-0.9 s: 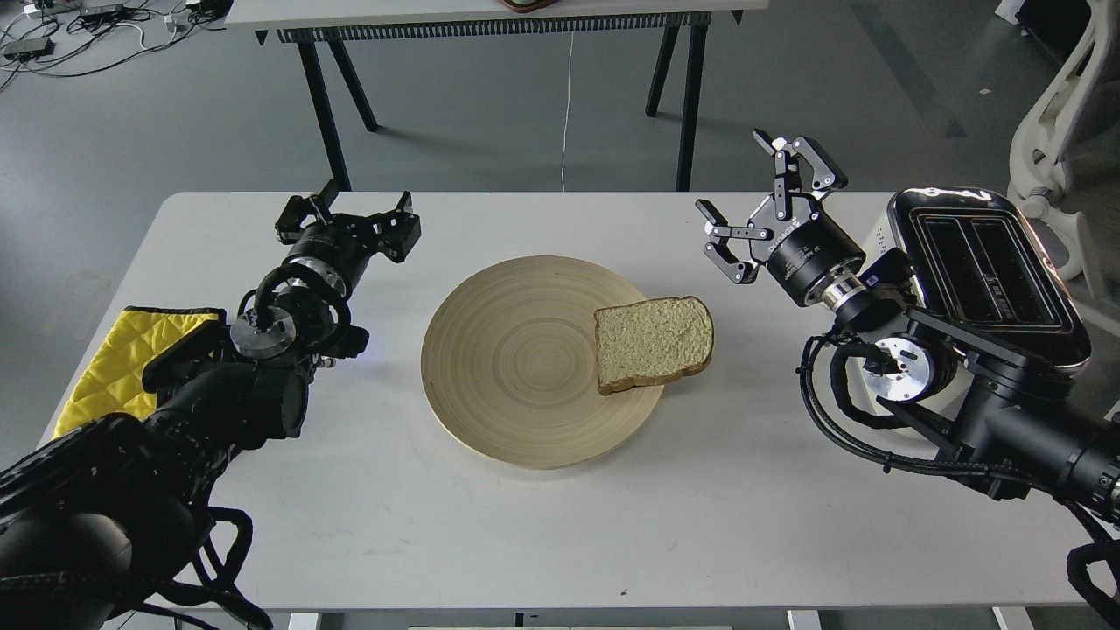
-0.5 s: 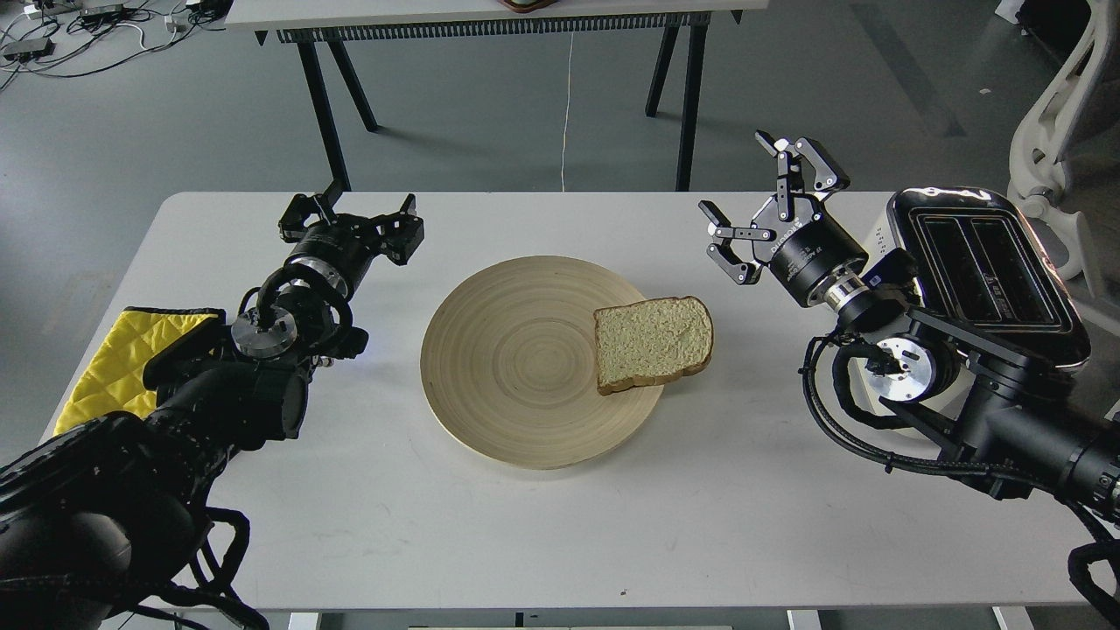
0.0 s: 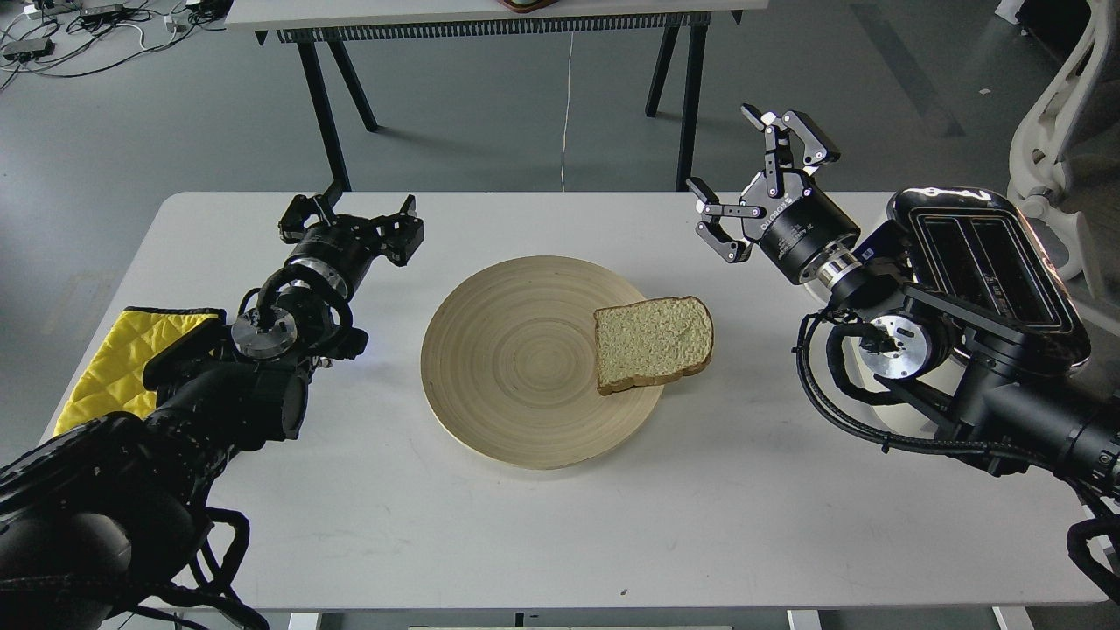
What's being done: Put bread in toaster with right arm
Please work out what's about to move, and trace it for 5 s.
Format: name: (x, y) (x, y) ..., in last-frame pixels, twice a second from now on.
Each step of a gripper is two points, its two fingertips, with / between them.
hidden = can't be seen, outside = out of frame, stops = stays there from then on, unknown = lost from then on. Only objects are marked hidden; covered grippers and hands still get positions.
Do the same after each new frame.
slice of bread: (653, 343) (653, 343) (653, 343) (653, 343) (653, 343) (653, 343) (653, 343) (649, 341) (636, 329) (621, 302) (729, 253)
robot's right gripper: (738, 108)/(689, 176) (687, 138)/(686, 207) (721, 196)/(761, 241) (723, 283)/(776, 313) (703, 314)/(756, 341) (693, 320)/(732, 341) (688, 333)/(712, 346) (692, 335)/(704, 341) (673, 320)/(682, 326) (655, 287)/(661, 291) (714, 178)/(721, 183)

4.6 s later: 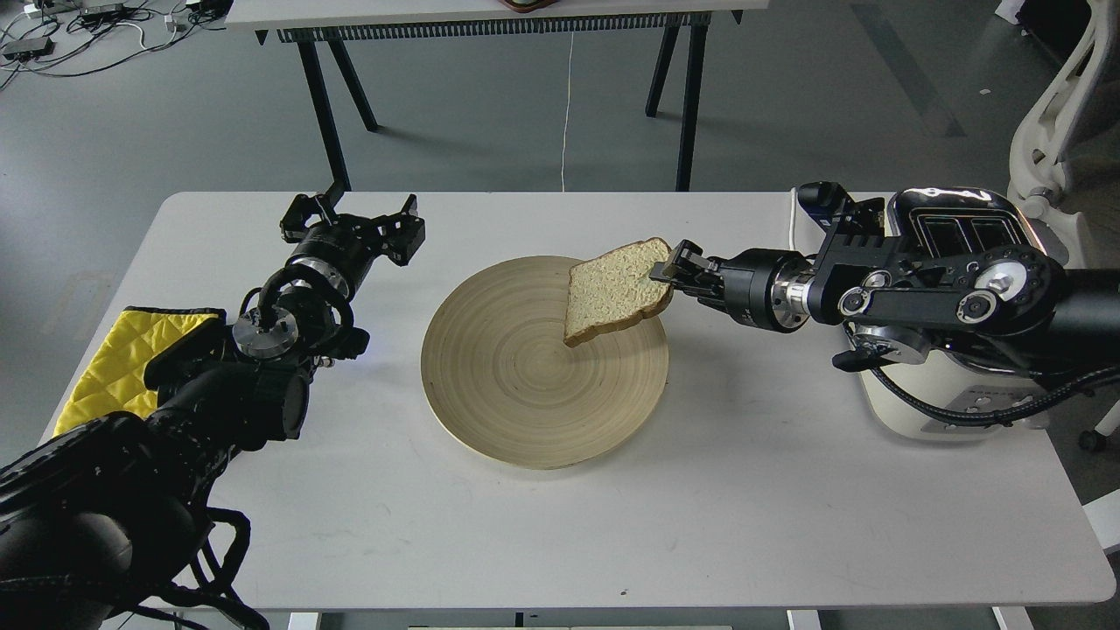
slice of bread: (616, 290) (763, 242) (909, 193) (1011, 199) (1020, 217) (1026, 234) (1007, 233) (993, 248) (980, 263) stops
robot's right gripper: (658, 267)/(663, 271) (752, 159)/(759, 163) (957, 117)/(967, 118) (1086, 188)/(1093, 189) (1092, 222)/(1099, 223) (1078, 209)/(1086, 210) (1051, 207)/(1060, 208) (1032, 234)/(1049, 236) (989, 228)/(1064, 238) (904, 88)/(968, 125) (734, 56)/(743, 130)

